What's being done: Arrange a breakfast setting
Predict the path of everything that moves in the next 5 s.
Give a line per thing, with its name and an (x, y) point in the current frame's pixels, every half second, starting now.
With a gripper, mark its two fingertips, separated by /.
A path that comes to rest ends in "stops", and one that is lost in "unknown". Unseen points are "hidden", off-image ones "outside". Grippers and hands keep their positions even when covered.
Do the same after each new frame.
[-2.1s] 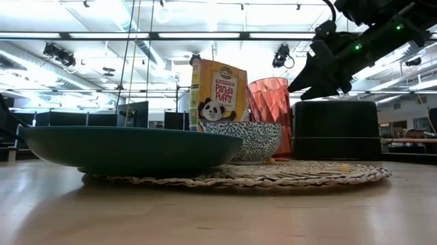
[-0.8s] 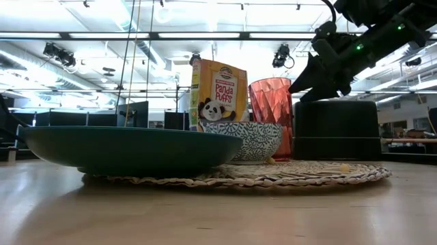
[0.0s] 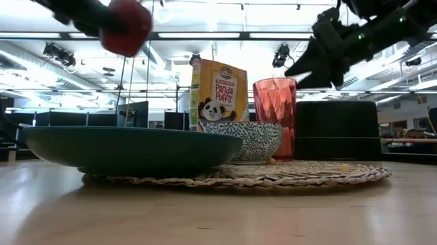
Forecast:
red apple: (126, 27) (159, 62) (180, 80) (185, 116) (193, 135) stops
robot's left gripper: (132, 41)/(129, 31) (160, 73)/(167, 62) (180, 89)/(191, 79) (184, 126)/(196, 119) (191, 146)/(204, 142) (188, 151)/(203, 146) (180, 158)/(195, 154) (178, 155)/(192, 152) (170, 143)/(182, 141) (169, 88)/(170, 67) (172, 30)/outside
robot's right gripper: (284, 77)/(293, 89) (290, 43)/(295, 54) (290, 23)/(294, 37) (296, 11)/(296, 29) (296, 12)/(296, 31) (298, 17)/(298, 35) (298, 16)/(298, 36) (298, 17)/(298, 36) (306, 31)/(304, 48) outside/(325, 26) outside

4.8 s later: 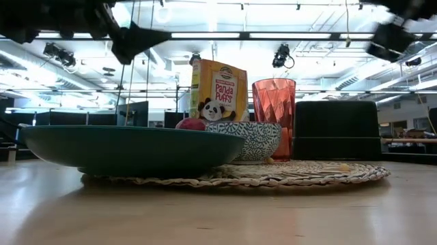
robot's left gripper: (172, 35)/outside (172, 32)/outside (171, 38)/(163, 4) (171, 39)/(163, 3) (171, 39)/(163, 3) (171, 39)/(163, 3) (172, 39)/(165, 3) (172, 43)/(165, 9) (172, 43)/(165, 8) (168, 40)/(156, 1) (166, 39)/outside
robot's right gripper: outside/(381, 41) outside outside outside outside outside outside outside outside outside outside

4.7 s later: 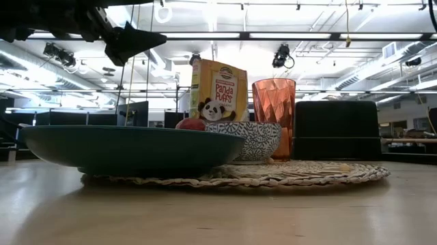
iridescent metal spoon: hidden hidden hidden (304, 68) (290, 71) (283, 64) hidden hidden hidden hidden hidden
robot's left gripper: (167, 39)/outside (171, 22)/outside (249, 30)/outside (287, 59)/(307, 38) (304, 58)/(318, 45) (308, 52)/(309, 52) outside outside outside outside outside
robot's right gripper: outside outside (377, 34)/(377, 35) (332, 44)/(332, 44) (314, 49)/(314, 49) (313, 48)/(310, 48) outside outside outside outside outside

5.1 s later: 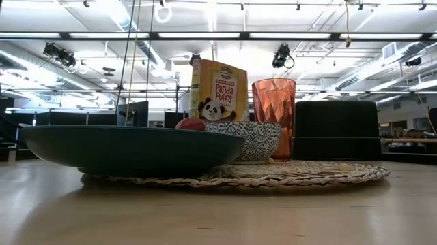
iridescent metal spoon: hidden (343, 68) (335, 93) (325, 123) (314, 154) (312, 161) stops
robot's left gripper: outside outside (217, 7)/outside (216, 6)/outside (216, 7)/outside (216, 7)/outside (222, 0)/outside outside outside (215, 11)/(215, 10) (155, 30)/(155, 30)
robot's right gripper: outside (338, 56)/(338, 56) (330, 125)/(330, 125) (319, 154)/(320, 154) (309, 160)/(311, 162) (307, 159)/(315, 166) (313, 123)/(320, 131) (298, 20)/(297, 29) outside outside outside

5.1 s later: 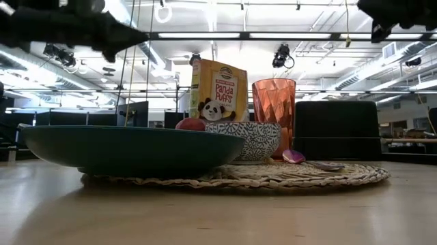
robot's left gripper: (150, 35)/(150, 34) (132, 52)/(132, 52) (120, 55)/(119, 55) (115, 53)/(115, 52) stops
robot's right gripper: (358, 2)/(357, 3) (359, 10)/(358, 11) (357, 25)/(357, 25) (351, 50)/(351, 50) (339, 66)/(339, 67) stops

